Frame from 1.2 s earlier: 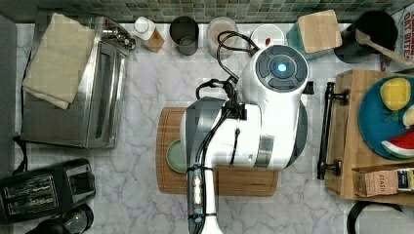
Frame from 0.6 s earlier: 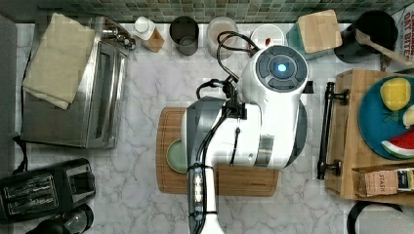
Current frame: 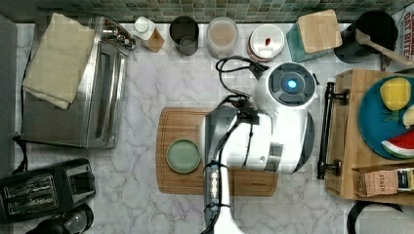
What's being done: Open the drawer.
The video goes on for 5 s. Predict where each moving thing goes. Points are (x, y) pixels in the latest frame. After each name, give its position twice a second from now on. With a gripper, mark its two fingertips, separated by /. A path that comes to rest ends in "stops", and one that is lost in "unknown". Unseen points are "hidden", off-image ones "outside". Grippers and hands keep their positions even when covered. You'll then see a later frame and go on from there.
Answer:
wooden drawer with black handle: (373, 134) (373, 134) (373, 134) (373, 134) (373, 134) (373, 134) (373, 134) (372, 134) (372, 134) (362, 133) (341, 131)
gripper: (275, 115)/(245, 103) (308, 123)/(278, 114) (332, 127)/(301, 118) (336, 120)/(306, 116) (332, 127)/(303, 125) (332, 130)/(304, 129) (338, 129)/(310, 124) (335, 128)/(307, 123) (327, 130)/(301, 124) (319, 129)/(292, 124) (293, 126)/(267, 123)

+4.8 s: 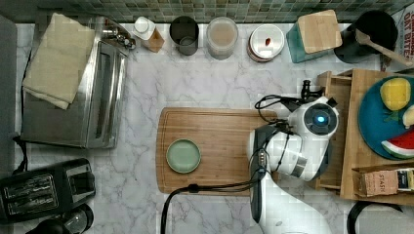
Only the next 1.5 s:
wooden drawer with black handle: (353, 132) (328, 130) (316, 128) (311, 128)
gripper: (305, 128)/(279, 124) (276, 123)/(250, 118) (262, 121)/(238, 113) (261, 122)/(238, 112)

